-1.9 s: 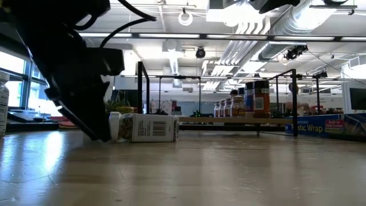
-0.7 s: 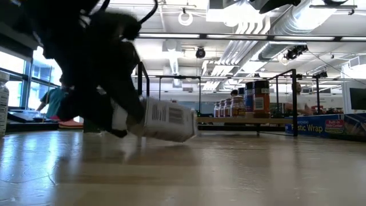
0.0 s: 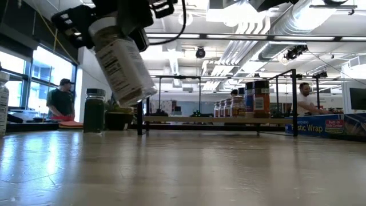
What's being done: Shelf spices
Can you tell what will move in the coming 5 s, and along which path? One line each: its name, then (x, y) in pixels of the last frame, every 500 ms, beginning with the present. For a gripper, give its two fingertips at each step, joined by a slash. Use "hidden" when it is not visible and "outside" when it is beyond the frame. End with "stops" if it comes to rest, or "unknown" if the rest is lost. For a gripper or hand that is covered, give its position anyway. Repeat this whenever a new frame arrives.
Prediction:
white-capped bagel seasoning jar: (122, 63) (129, 85) (136, 103) (136, 103) (148, 103) (158, 103) (165, 103) (181, 104) (192, 104) stops
robot's left gripper: (91, 47)/(119, 38) (97, 65)/(129, 56) (90, 65)/(122, 55) (106, 24)/outside (104, 95)/(85, 84) (100, 88)/(86, 76) (91, 96)/(90, 87) (144, 108)/(144, 108) (170, 87)/(170, 87) (126, 124)/(126, 124) (128, 123)/(128, 123)

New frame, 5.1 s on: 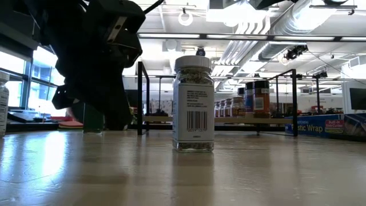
white-capped bagel seasoning jar: (194, 104) (194, 104) (194, 104) (194, 104) (194, 104) (194, 104) (194, 104) (194, 104) (191, 105) (186, 104) (185, 104)
robot's left gripper: (128, 123)/(128, 123) (120, 125)/(120, 125) (111, 121)/(111, 121) (110, 96)/(110, 96) (118, 92)/(118, 92) (135, 88)/(135, 88) (147, 88)/(147, 88) (174, 103)/(174, 103) (171, 92)/(171, 92) (149, 85)/(149, 85) (154, 79)/(154, 79)
robot's right gripper: outside/(257, 9) outside/(254, 11) outside outside outside outside outside/(282, 16) (229, 79)/(242, 93) (215, 95)/(227, 99) (231, 63)/(239, 72) (240, 45)/(244, 62)

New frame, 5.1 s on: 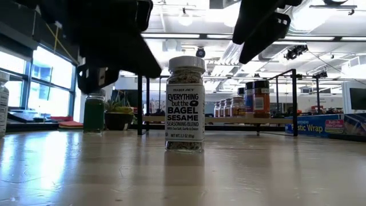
white-capped bagel seasoning jar: (185, 104) (185, 104) (185, 104) (185, 104) (185, 104) (185, 104) (193, 76) (195, 55) (179, 88) (175, 101) (172, 101)
robot's left gripper: (159, 74)/(159, 74) (198, 38)/(200, 34) (191, 51)/(184, 30) (197, 51)/(194, 33) (192, 68)/(181, 51) (195, 88)/(187, 78) (197, 51)/(199, 38) (194, 52)/(198, 47) (181, 83)/(184, 81) (178, 93)/(180, 93) (173, 96)/(176, 95)
robot's right gripper: (238, 44)/(243, 61) (283, 47)/(282, 70) (319, 51)/(317, 68) (307, 52)/(310, 66) (308, 52)/(311, 66) (310, 51)/(313, 66) (316, 48)/(319, 61) (297, 39)/(306, 40) (303, 65)/(316, 72) (284, 69)/(300, 75) (280, 69)/(297, 76)

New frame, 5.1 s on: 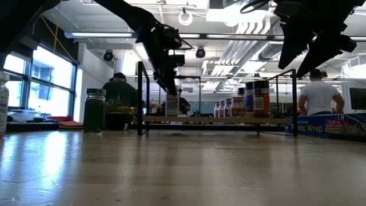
robot's left gripper: (172, 96)/(175, 96) (170, 94)/(172, 93) (163, 69)/(168, 67) (137, 65)/(149, 61) (139, 78)/(154, 75) (141, 84)/(149, 82) (143, 84)/(147, 84) (144, 85)/(148, 84) (141, 86)/(152, 83) (135, 63)/(148, 58) (126, 9)/outside
robot's right gripper: (280, 69)/(297, 76) (280, 69)/(297, 76) (281, 69)/(296, 75) (278, 70)/(293, 75) (276, 70)/(290, 75) (276, 70)/(290, 75) (276, 70)/(290, 75) (276, 70)/(290, 75) (276, 70)/(290, 75) (276, 70)/(290, 75) (280, 77)/(287, 79)

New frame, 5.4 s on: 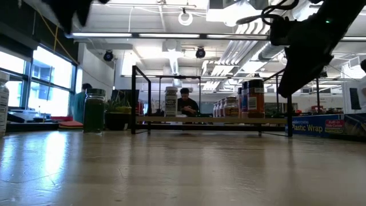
white-capped bagel seasoning jar: (1, 104) (1, 104) (15, 88) (39, 63) (127, 9) (180, 70) (171, 90) (168, 93) (167, 95) (167, 100) (170, 100)
robot's left gripper: (72, 35)/(86, 28) outside outside outside (109, 4)/outside (170, 63)/(176, 58) (165, 83)/(167, 82) (163, 86)/(163, 85) (164, 86)/(164, 86) (169, 86)/(169, 86) (169, 87)/(170, 87)
robot's right gripper: (279, 94)/(283, 96) (282, 95)/(285, 97) (293, 97)/(293, 98) (293, 96)/(293, 98) (289, 93)/(288, 96) (292, 92)/(293, 98) (299, 95)/(302, 100) (293, 95)/(298, 100) stops

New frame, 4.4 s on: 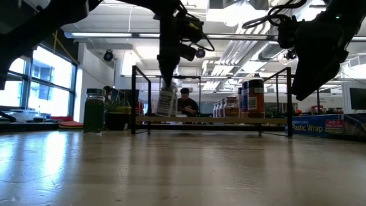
robot's left gripper: (167, 86)/(168, 86) (170, 86)/(171, 87) (168, 87)/(169, 87) (169, 82)/(171, 83) (170, 55)/(177, 51) (120, 48)/(125, 41) (66, 15)/(61, 0) outside outside outside outside
robot's right gripper: (293, 95)/(298, 100) (293, 95)/(298, 100) (293, 95)/(298, 100) (293, 95)/(298, 100) (291, 94)/(296, 99) (287, 92)/(290, 97) (287, 92)/(290, 96) (284, 90)/(286, 94) (281, 90)/(285, 94) (290, 94)/(292, 98) (289, 94)/(293, 99)

